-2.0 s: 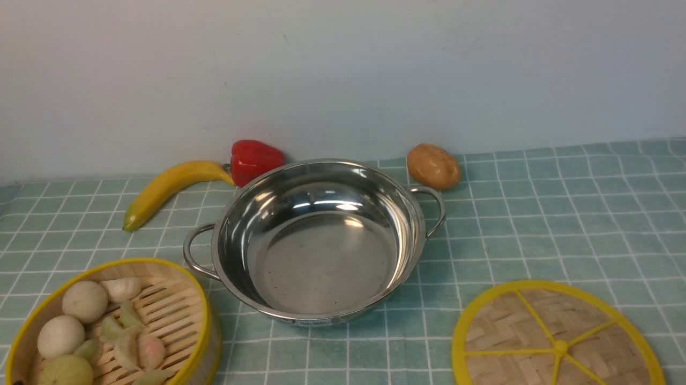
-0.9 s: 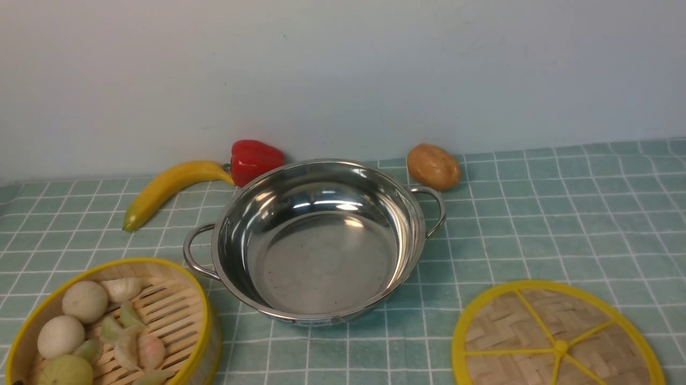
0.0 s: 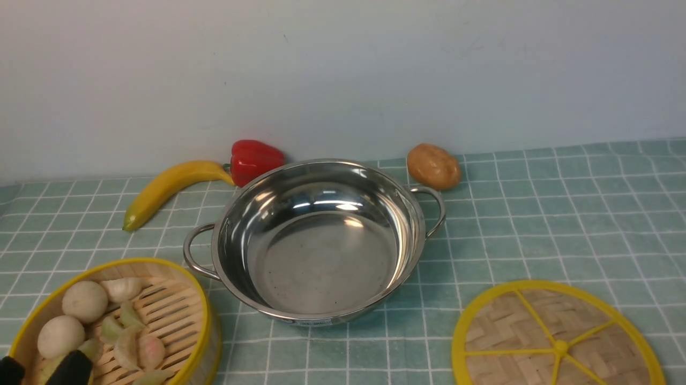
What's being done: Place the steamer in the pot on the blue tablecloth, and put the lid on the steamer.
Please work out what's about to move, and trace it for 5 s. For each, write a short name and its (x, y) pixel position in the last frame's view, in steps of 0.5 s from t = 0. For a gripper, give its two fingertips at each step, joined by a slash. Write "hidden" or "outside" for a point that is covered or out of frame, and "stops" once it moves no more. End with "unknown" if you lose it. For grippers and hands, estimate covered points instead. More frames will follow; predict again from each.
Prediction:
robot's left gripper: (23, 369)/(86, 368) outside/(35, 336) (22, 350)/(64, 341) outside/(24, 328) (39, 361)/(94, 381) (60, 345)/(118, 359) outside/(53, 384) (125, 373)/(161, 382) (171, 359)/(193, 363) (179, 355)/(200, 360) (181, 353)/(201, 358)

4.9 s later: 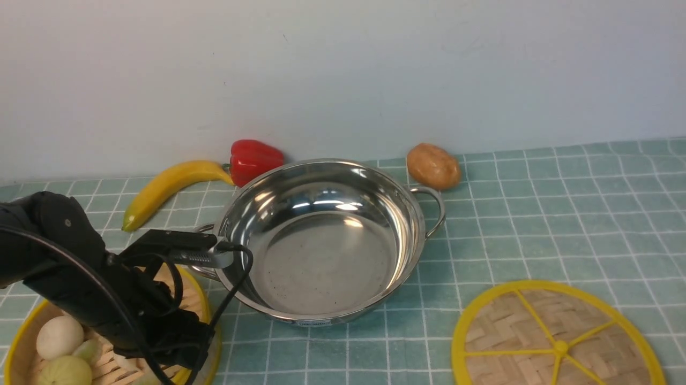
bamboo steamer with dumplings: (114, 341) (114, 341) (114, 341) (113, 339) (73, 354) (42, 332) (94, 224) (211, 182) (262, 207) (313, 232) (320, 237)
robot's left gripper: (181, 356)/(201, 360) (188, 358)/(208, 363) (195, 361)/(214, 367) (202, 370)/(205, 371) outside (93, 375)/(96, 377) (140, 245)/(144, 248) (264, 235)/(266, 239) (326, 258)/(327, 261) (332, 283)/(333, 286) (340, 270)/(346, 289)

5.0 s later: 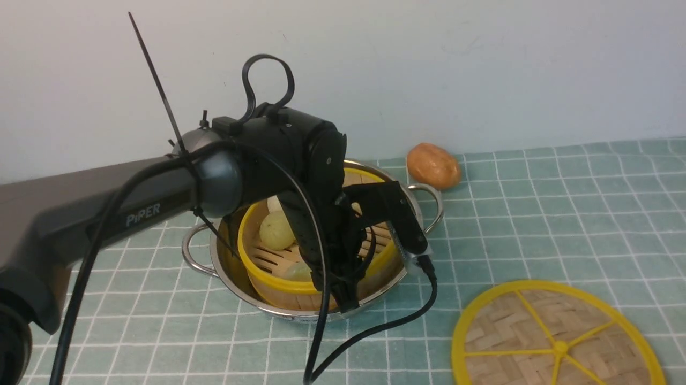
robot's left gripper: (340, 270)/(346, 289) (301, 259)/(314, 294) (281, 152)/(297, 174) (274, 93)/(287, 108) (64, 135)/(86, 141) (25, 383)/(50, 381) (64, 381)/outside outside stops

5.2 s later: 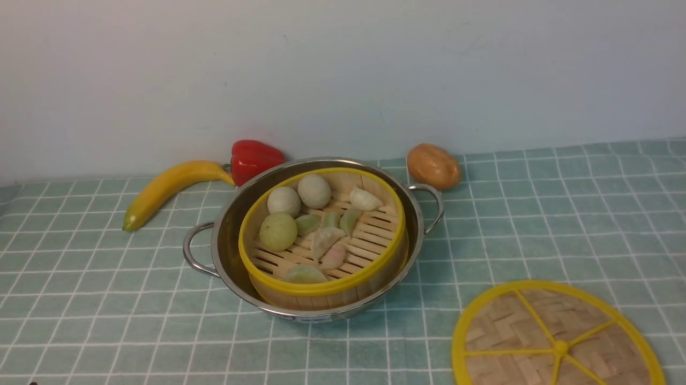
yellow-rimmed woven lid: (558, 354) (558, 354) (558, 354) (558, 354) (558, 354) (557, 355) (494, 304) (390, 219) (351, 199) (335, 203) (321, 206)
robot's right gripper: outside outside outside (559, 302)/(583, 288) (556, 345)/(578, 333) (554, 359)/(566, 353) (566, 279)/(579, 274) (418, 184)/(428, 174) (345, 184)/(352, 174) (340, 183)/(347, 172) (324, 195)/(330, 184)

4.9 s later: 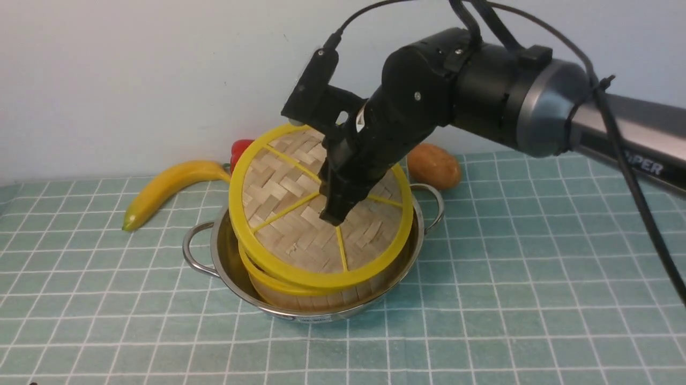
yellow-rimmed woven lid: (322, 206) (316, 205) (315, 202) (315, 209) (317, 224) stops
robot's right gripper: (328, 192)/(334, 181) (321, 191)/(327, 180) (318, 187)/(324, 175) (316, 195)/(321, 183) (312, 208)/(317, 197) (303, 209)/(323, 171) (335, 46)/(355, 25) outside outside outside outside

